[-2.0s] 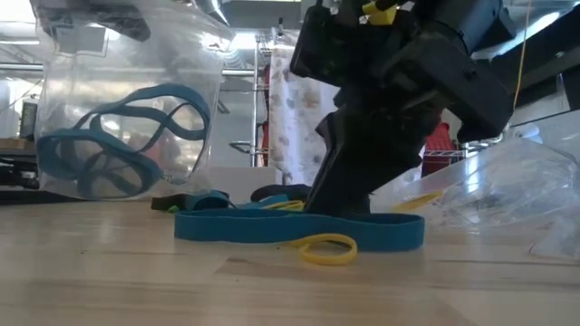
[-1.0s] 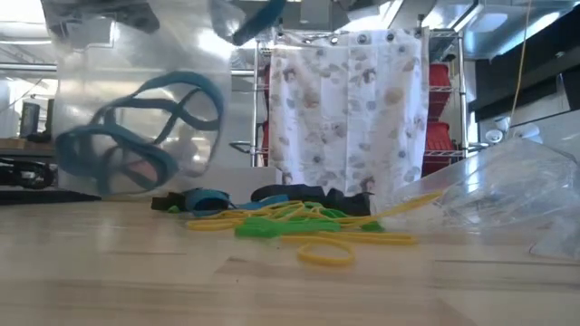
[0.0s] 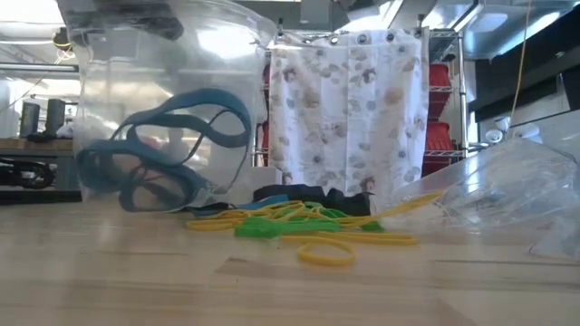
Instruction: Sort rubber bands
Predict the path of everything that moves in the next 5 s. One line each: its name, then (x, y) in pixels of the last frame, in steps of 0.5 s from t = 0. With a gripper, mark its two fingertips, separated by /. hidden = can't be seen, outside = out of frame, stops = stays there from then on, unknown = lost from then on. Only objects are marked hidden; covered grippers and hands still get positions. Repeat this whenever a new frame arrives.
wide blue rubber band: hidden hidden (254, 3) (251, 6) (267, 3) (238, 30) (292, 77) (402, 137) (485, 208) (476, 235) (471, 216)
clear zip bag with blue bands: (169, 104) (173, 105) (169, 106) (175, 92) (180, 87) (169, 83) (164, 90) (162, 103) (160, 114) stops
robot's left gripper: (181, 36)/(181, 36) (184, 38)/(184, 38) (184, 38)/(184, 38) (191, 16)/(191, 16) (196, 19)/(196, 19) (210, 16)/(210, 16) (205, 21)/(205, 21) (176, 54)/(176, 54) stops
robot's right gripper: outside outside outside outside outside (206, 6)/(206, 6) (218, 8)/(218, 8) (320, 91)/(320, 91) (488, 165)/(488, 165) outside/(511, 180) (521, 271)/(458, 247)

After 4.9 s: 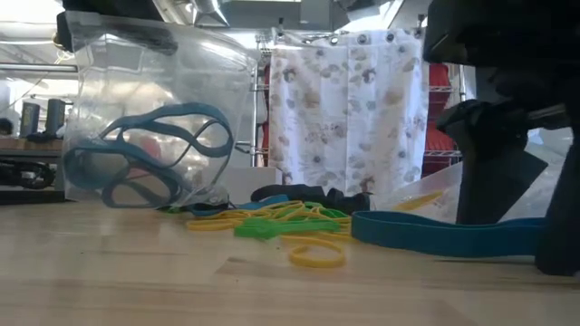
wide blue rubber band: (476, 235) (451, 142) (426, 50) (370, 25) (305, 16) (240, 7) (233, 13) (215, 30) (211, 39) (212, 40) (214, 34)
clear zip bag with blue bands: (161, 113) (167, 106) (173, 98) (164, 78) (152, 55) (140, 32) (146, 52) (160, 81) (162, 90) (163, 92) (169, 93)
robot's left gripper: (176, 52)/(176, 52) (178, 49)/(178, 49) (182, 43)/(182, 43) outside outside outside outside outside (200, 17)/(200, 17) (203, 20)/(203, 20) (202, 21)/(202, 21)
robot's right gripper: (531, 272)/(460, 244) (464, 260)/(450, 253) (409, 99)/(408, 99) outside outside outside (238, 1)/(238, 1) (225, 37)/(225, 37) (235, 66)/(235, 66) (222, 47)/(232, 62) (250, 29)/(253, 46)

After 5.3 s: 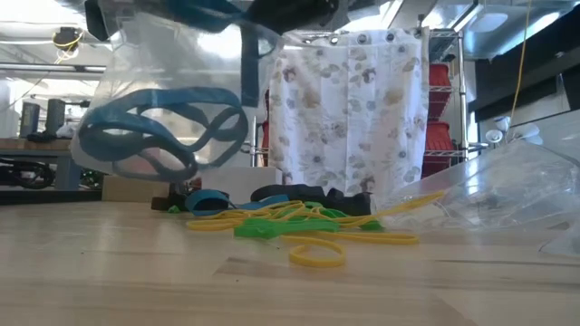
wide blue rubber band: (216, 27) (207, 41) (216, 50) (232, 54) (227, 13) (216, 7) hidden hidden (234, 1) hidden (277, 3)
clear zip bag with blue bands: (175, 93) (169, 93) (172, 94) (184, 91) (194, 88) (192, 88) (191, 88) (190, 88) (186, 83) (175, 73) (172, 74)
robot's left gripper: (201, 21)/(201, 21) (194, 19)/(194, 19) (196, 21)/(196, 21) (209, 24)/(209, 24) (210, 23)/(210, 23) (203, 17)/(203, 17) (203, 17)/(203, 17) (203, 18)/(203, 18) (201, 2)/(201, 2) outside (189, 8)/(189, 8)
robot's right gripper: (255, 17)/(257, 35) outside/(282, 13) (313, 31)/(301, 49) outside/(234, 39) outside outside outside outside outside outside outside

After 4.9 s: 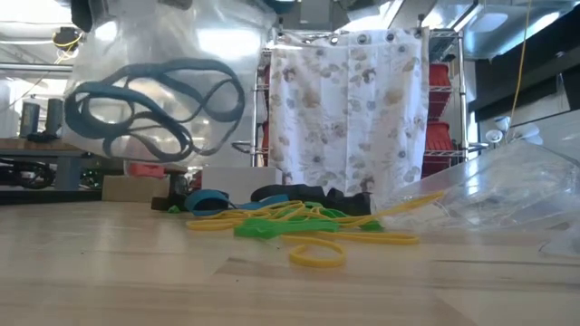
wide blue rubber band: (276, 3) (279, 6) (280, 3) (390, 58) (382, 170) (336, 211) (326, 216) (323, 218) (318, 218) (330, 218) (328, 103)
clear zip bag with blue bands: (170, 74) (177, 73) (179, 73) (163, 89) (158, 97) stops
thin yellow rubber band: (341, 248) (341, 248) (341, 248) (341, 248) (341, 248) (338, 247) (336, 247) (333, 247) (330, 247) (331, 246) (342, 154)
green rubber band: (286, 226) (286, 226) (286, 226) (286, 226) (286, 226) (283, 228) (283, 228) (283, 228) (280, 228) (276, 227) (293, 118)
long yellow rubber band: (385, 211) (385, 211) (385, 211) (385, 211) (384, 212) (381, 213) (381, 213) (381, 213) (381, 213) (386, 212) (410, 223)
empty clear plastic bag: (492, 188) (492, 188) (492, 188) (492, 188) (487, 189) (484, 189) (483, 189) stops
robot's left gripper: (190, 5)/(190, 5) (193, 5)/(193, 5) (194, 5)/(194, 5) (175, 38)/(175, 38) stops
robot's right gripper: outside outside outside (319, 10)/(319, 10) (322, 163)/(323, 163) (342, 169)/(339, 175) (369, 182)/(330, 171) (337, 230)/(311, 193) (324, 238)/(303, 221) (320, 236)/(319, 235) (319, 102)/(319, 102)

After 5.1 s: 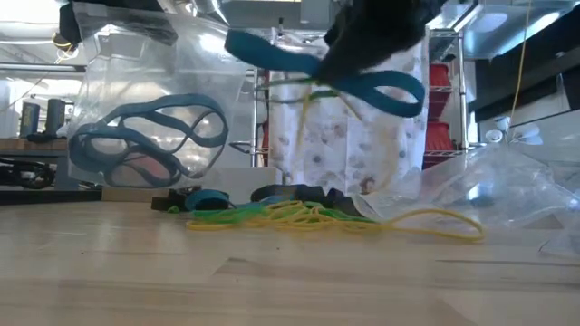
wide blue rubber band: (326, 74) (326, 93) (337, 215) (352, 216) (367, 232) (366, 230) (365, 231) (365, 231) (366, 231) (358, 197) (349, 124)
thin yellow rubber band: (344, 131) (328, 154) (322, 230) (322, 230) (317, 231) (317, 231) (316, 231) (315, 231) (315, 231) (320, 209) (298, 154)
green rubber band: (297, 91) (321, 120) (297, 216) (306, 217) (304, 218) (304, 218) (304, 218) (304, 218) (304, 218) (306, 217) (310, 216)
robot's right gripper: (318, 80)/(317, 80) (324, 95)/(323, 96) (326, 245)/(322, 242) (335, 203)/(325, 202) (355, 241)/(340, 236) (345, 219)/(337, 222) (355, 215)/(347, 224) (335, 208)/(330, 219) (327, 245)/(326, 243) (320, 243)/(320, 242) (333, 94)/(332, 95)

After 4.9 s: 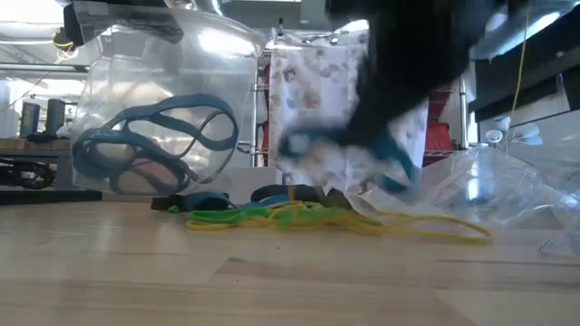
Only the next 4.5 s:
wide blue rubber band: (349, 154) (349, 43) (359, 61) (373, 95) (419, 207) (447, 222) (486, 224) (497, 225) stops
thin yellow rubber band: (326, 181) (220, 81) (283, 98) (305, 152) (404, 229) (444, 236) (480, 237) (489, 237) stops
green rubber band: (308, 216) (315, 218) (317, 219) (318, 219) (322, 221) (328, 222) (351, 223) (357, 224) stops
long yellow rubber band: (422, 230) (412, 227) (410, 226) (410, 226) (409, 227) (406, 228) stops
robot's right gripper: (339, 145)/(338, 146) outside (348, 87)/(348, 87) (334, 80)/(334, 81) (399, 213)/(396, 213) (455, 238)/(440, 230) (536, 216)/(506, 211) (511, 213)/(484, 208) (516, 219)/(488, 212) (516, 226)/(488, 216)

